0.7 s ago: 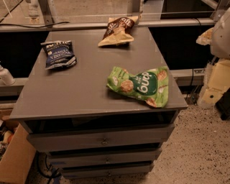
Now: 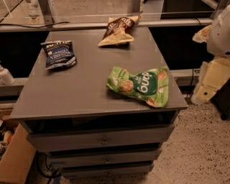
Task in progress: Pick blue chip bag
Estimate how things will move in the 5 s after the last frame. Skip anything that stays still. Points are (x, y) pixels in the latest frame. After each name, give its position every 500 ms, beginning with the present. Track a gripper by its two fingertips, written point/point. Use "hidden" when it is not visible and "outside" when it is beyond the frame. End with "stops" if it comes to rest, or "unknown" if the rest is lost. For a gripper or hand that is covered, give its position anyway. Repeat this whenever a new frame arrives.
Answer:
robot gripper: (196, 102)/(193, 39) (168, 92)/(168, 33) (141, 82)/(143, 27) (133, 79)/(136, 26) (112, 70)/(116, 21) (92, 71)/(97, 25) (73, 72)/(78, 29) (66, 73)/(73, 33) (60, 74)/(69, 37) (60, 73)/(69, 38) (58, 70)/(67, 42)

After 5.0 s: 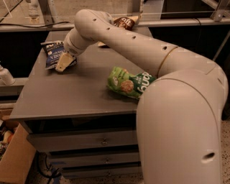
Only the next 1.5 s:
blue chip bag: (60, 55) (60, 49) (59, 44) (59, 40)
robot gripper: (58, 70)/(67, 42) (58, 61)/(65, 41) (59, 52)/(63, 40) (59, 47)/(62, 39)

